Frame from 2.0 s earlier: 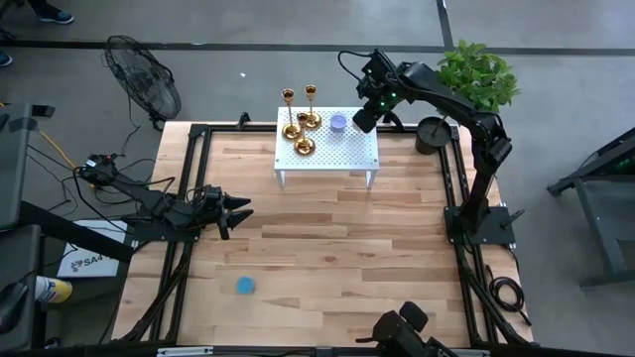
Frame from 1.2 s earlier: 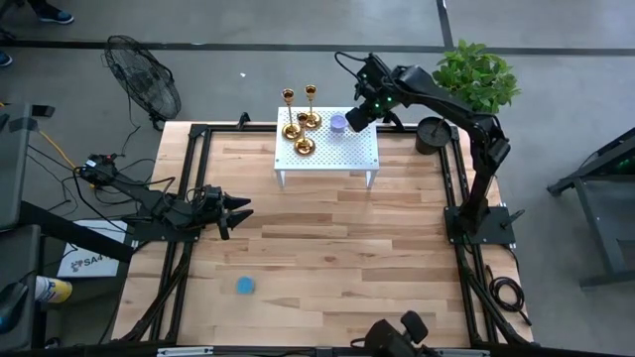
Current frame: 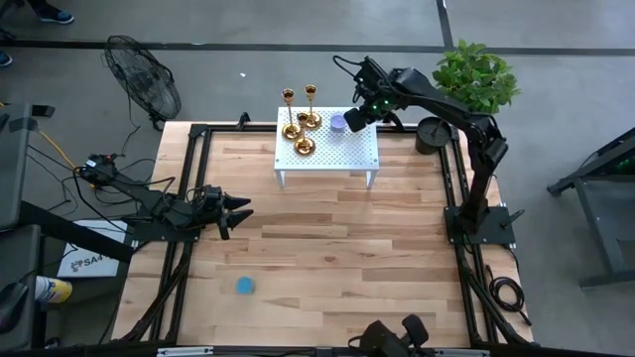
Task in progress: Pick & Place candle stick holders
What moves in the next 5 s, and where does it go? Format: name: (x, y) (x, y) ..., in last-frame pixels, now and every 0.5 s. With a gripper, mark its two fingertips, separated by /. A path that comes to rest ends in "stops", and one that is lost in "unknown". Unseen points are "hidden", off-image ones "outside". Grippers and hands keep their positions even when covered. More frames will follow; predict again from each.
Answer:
robot's right gripper: (364, 119)/(364, 119) (365, 120)/(365, 120) (364, 121)/(364, 121) (363, 121)/(363, 121) (365, 121)/(365, 121) (366, 121)/(366, 121) (364, 121)/(366, 120) (362, 117)/(368, 114) (369, 119)/(378, 114) (381, 131)/(391, 124) (392, 159)/(402, 151)

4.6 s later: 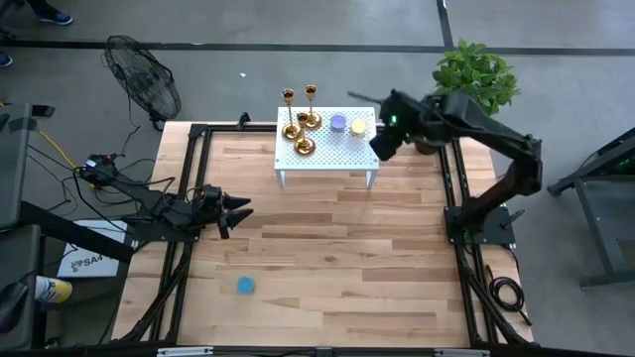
robot's left gripper: (250, 201)/(252, 211) (250, 202)/(252, 210) (247, 194)/(249, 203) (247, 197)/(249, 206) (242, 217)/(245, 226) (219, 241)/(224, 250) (212, 244)/(212, 257) (224, 254)/(220, 269) (212, 263)/(207, 282) (217, 260)/(215, 280) (224, 262)/(221, 282)
robot's right gripper: (386, 135)/(396, 127) (390, 167)/(400, 159) (385, 192)/(393, 185) (394, 186)/(401, 177) (403, 193)/(410, 183) (407, 199)/(414, 188) (406, 201)/(413, 191) (406, 202)/(412, 192) (406, 204)/(412, 193) (405, 206)/(411, 195) (404, 211)/(408, 200)

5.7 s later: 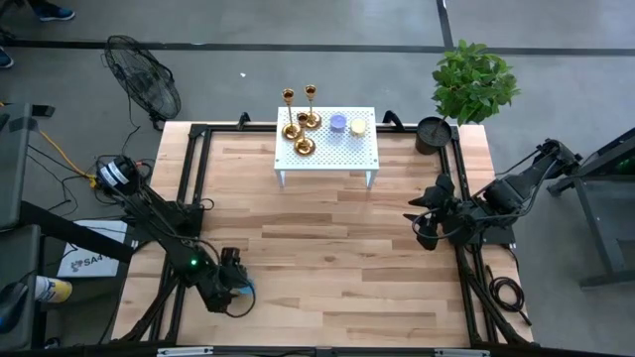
blue candle: (245, 286) (245, 286) (246, 285) (264, 274) (298, 247) (327, 223) hidden hidden hidden hidden hidden
robot's left gripper: (243, 275)/(238, 296) (253, 272)/(251, 293) (254, 275)/(254, 291) (267, 268)/(269, 283) (307, 238)/(311, 254) (331, 206)/(337, 222) (339, 197)/(343, 213) stops
robot's right gripper: (404, 215)/(408, 203) (404, 215)/(408, 204) (404, 215)/(408, 204) (404, 218)/(408, 206) (391, 219)/(395, 208) (363, 214)/(368, 207) (346, 213)/(353, 207) (339, 213)/(346, 209) stops

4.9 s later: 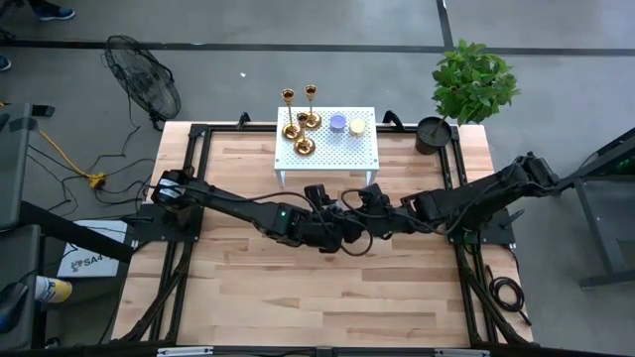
blue candle: hidden hidden hidden hidden hidden hidden (337, 214) (339, 209) (342, 189) (346, 166) (349, 148)
robot's left gripper: (336, 200)/(340, 216) (335, 200)/(339, 216) (336, 200)/(339, 216) (336, 200)/(339, 216) (336, 200)/(340, 216) (338, 200)/(342, 221) (332, 196)/(336, 217) (327, 197)/(331, 217) (311, 190)/(316, 210) (282, 165)/(293, 185) (256, 163)/(270, 180)
robot's right gripper: (339, 215)/(343, 213) (342, 213)/(342, 213) (342, 212)/(342, 212) (342, 213)/(342, 213) (342, 213)/(342, 213) (341, 214)/(341, 214) (343, 212)/(343, 212) (347, 205)/(347, 205) (357, 191)/(357, 191) (363, 160)/(363, 160) (361, 143)/(361, 143)

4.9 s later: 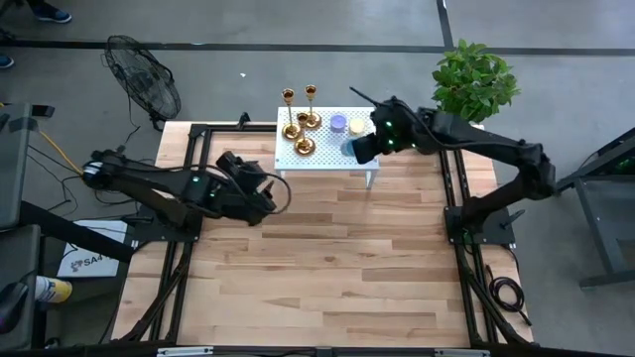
robot's left gripper: (259, 162)/(273, 179) (250, 169)/(263, 183) (248, 172)/(258, 186) (248, 176)/(257, 191) stops
robot's right gripper: (362, 145)/(362, 145) (354, 142)/(354, 142) (357, 144)/(357, 144) (354, 140)/(354, 140) (354, 139)/(354, 139) (357, 139)/(357, 139) (351, 142)/(351, 142) (355, 146)/(355, 146) (359, 140)/(359, 140) (358, 134)/(358, 134) (352, 136)/(352, 136)

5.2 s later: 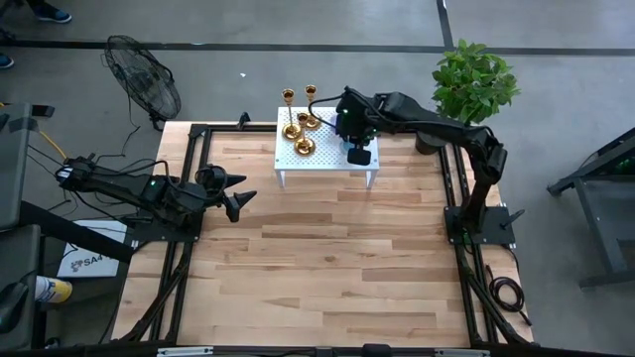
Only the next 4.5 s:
robot's left gripper: (246, 177)/(256, 191) (247, 179)/(256, 192) (247, 179)/(256, 192) (247, 178)/(256, 192) (247, 178)/(256, 192) (249, 183)/(257, 196) (258, 187)/(261, 205) (251, 192)/(250, 211) (247, 199)/(243, 218) (248, 194)/(245, 213)
robot's right gripper: (351, 138)/(351, 138) (354, 138)/(354, 134) (356, 135)/(358, 127) (366, 143)/(370, 137) (361, 195)/(363, 190) (378, 207)/(375, 203) (395, 206)/(392, 201) (405, 209)/(401, 202) (414, 210)/(410, 203) (413, 207)/(409, 200)

